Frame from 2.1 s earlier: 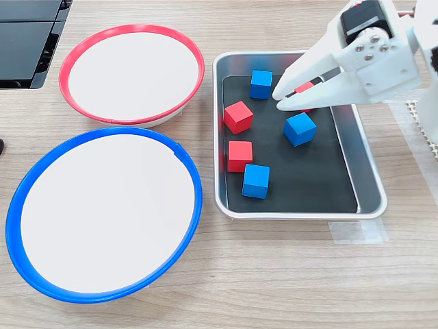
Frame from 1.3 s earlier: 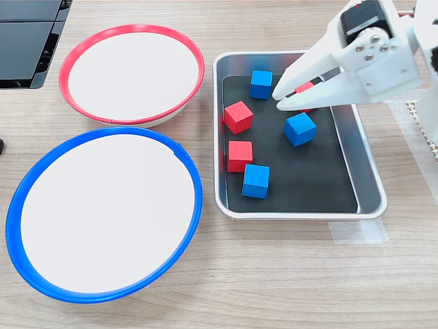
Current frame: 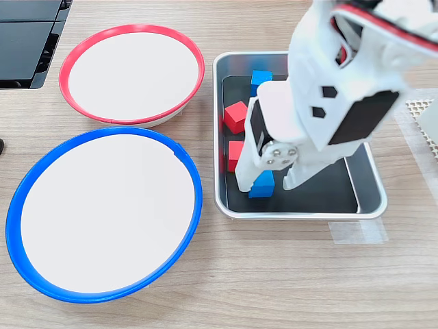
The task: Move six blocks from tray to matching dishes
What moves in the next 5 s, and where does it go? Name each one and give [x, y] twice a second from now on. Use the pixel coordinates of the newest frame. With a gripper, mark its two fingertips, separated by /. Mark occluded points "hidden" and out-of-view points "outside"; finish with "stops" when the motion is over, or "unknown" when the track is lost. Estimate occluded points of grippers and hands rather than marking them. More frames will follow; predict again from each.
blue block: [261, 182] [260, 166] [114, 195] [88, 219] [107, 216] stops
red block: [240, 156] [240, 156] [240, 156] [240, 156] [240, 156] [240, 156] [230, 132] [182, 92] [122, 84] [138, 81] [138, 81]
gripper: [278, 189]/[255, 190] [268, 172]/[267, 172] [123, 204]/[98, 205] [239, 128]/[238, 128] [271, 131]/[247, 144] [234, 144]/[229, 161] [244, 153]/[244, 155] [144, 65]/[143, 65] [156, 66]/[138, 67] [262, 89]/[249, 98] [244, 121]/[231, 132]

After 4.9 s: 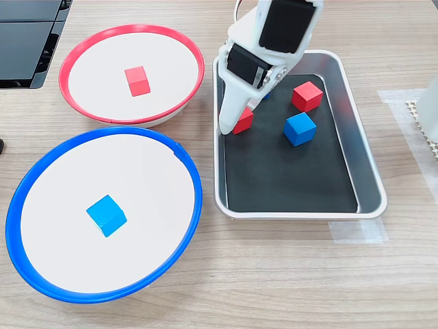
red block: [238, 117] [224, 97] [144, 45] [132, 100] [132, 100] [132, 100] [132, 100] hidden [132, 100] stops
blue block: [261, 84] hidden [261, 84] [261, 84] [261, 84] [265, 86] [160, 36] [124, 193] [113, 236] stops
blue block: [300, 130] [300, 130] [300, 130] [300, 130] [300, 130] [300, 130] [300, 130] [300, 130] [300, 130] [301, 131] [234, 138]
gripper: [245, 116]/[231, 128] [252, 105]/[251, 106] [149, 62]/[133, 59] [258, 43]/[256, 43] [278, 74]/[256, 69] [267, 91]/[264, 90] [162, 47]/[161, 46] [125, 177]/[103, 181] [274, 102]/[271, 103] [308, 117]/[290, 128] [266, 123]/[265, 123]

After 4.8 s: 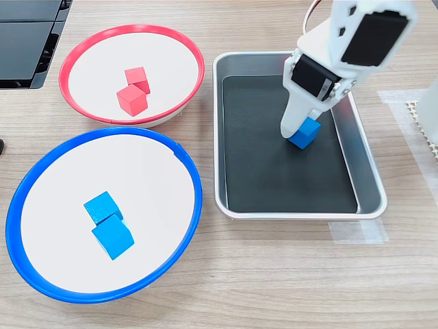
red block: [138, 81] hidden [138, 81] [138, 81] [138, 81] [138, 81] [139, 82] [147, 84] stops
blue block: [304, 132] [129, 147] [129, 202] stops
red block: hidden [307, 97] [307, 97] [307, 97] [307, 97] [262, 74] [146, 59] [121, 84] [121, 91] stops
gripper: [300, 127]/[297, 129] [134, 147]/[131, 148] [187, 126]/[180, 128] [308, 75]/[297, 80] [311, 89]/[297, 99] [277, 79]/[276, 79] [131, 33]/[114, 25] outside [249, 84]/[249, 84] [263, 88]/[263, 88] [263, 89]/[263, 89]

